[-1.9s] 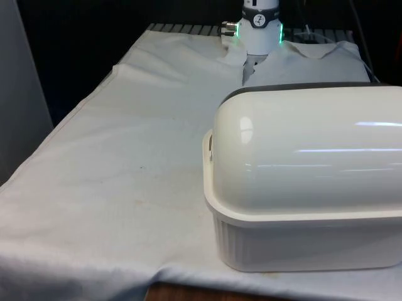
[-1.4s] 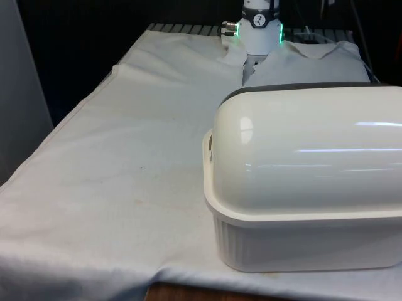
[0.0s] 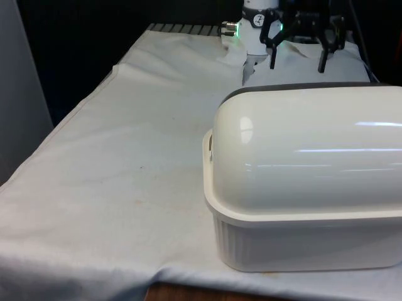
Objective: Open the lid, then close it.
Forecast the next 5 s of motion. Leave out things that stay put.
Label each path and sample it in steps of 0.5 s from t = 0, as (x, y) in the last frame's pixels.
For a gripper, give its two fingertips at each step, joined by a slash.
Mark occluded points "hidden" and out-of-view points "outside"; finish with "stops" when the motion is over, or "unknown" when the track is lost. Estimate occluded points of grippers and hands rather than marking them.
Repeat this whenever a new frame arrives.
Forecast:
black two-finger gripper: (272, 68)/(321, 71) (270, 88)/(318, 91) (267, 108)/(314, 111) (273, 114)/(308, 117) (281, 117)/(301, 119) (288, 120)/(293, 120) (290, 122)/(295, 122) (293, 115)/(298, 115) (295, 108)/(300, 109) (297, 101)/(302, 102) (299, 94)/(304, 95)

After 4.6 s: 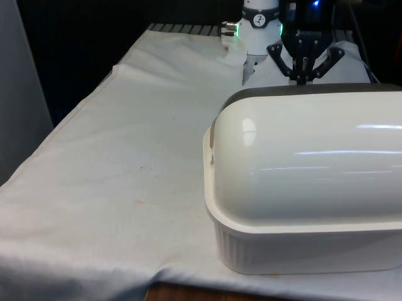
black two-finger gripper: (298, 100)/(303, 100) (299, 93)/(304, 93) (302, 86)/(307, 86) (306, 83)/(312, 84) (311, 77)/(317, 78) (316, 58)/(322, 58) (320, 46)/(327, 46) outside outside outside outside

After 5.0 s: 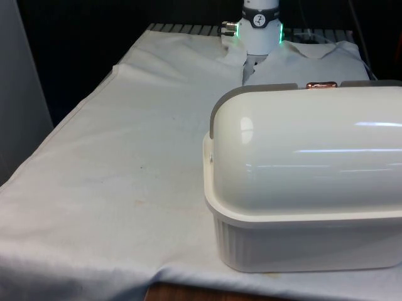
black two-finger gripper: outside (310, 9)/(388, 14) (309, 36)/(384, 38) (328, 51)/(361, 53) (337, 66)/(345, 66) (334, 78)/(341, 78) (332, 83)/(339, 83) (330, 87)/(337, 87) (329, 88)/(336, 88) (327, 90)/(334, 90) (324, 87)/(330, 88)

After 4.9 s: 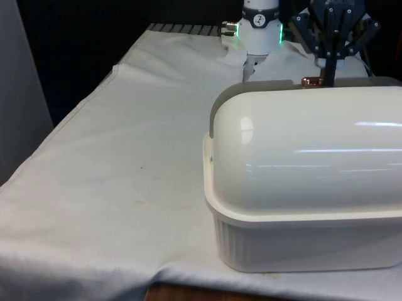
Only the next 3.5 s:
gray lid with copper handle: (311, 111) (309, 111) (307, 112) (303, 116) stops
black two-finger gripper: (325, 88)/(331, 88) (321, 83)/(327, 84) (314, 87)/(320, 88) (309, 85)/(315, 86) (308, 75)/(314, 76) (302, 62)/(308, 63) (292, 54)/(301, 55) (285, 54)/(308, 55)

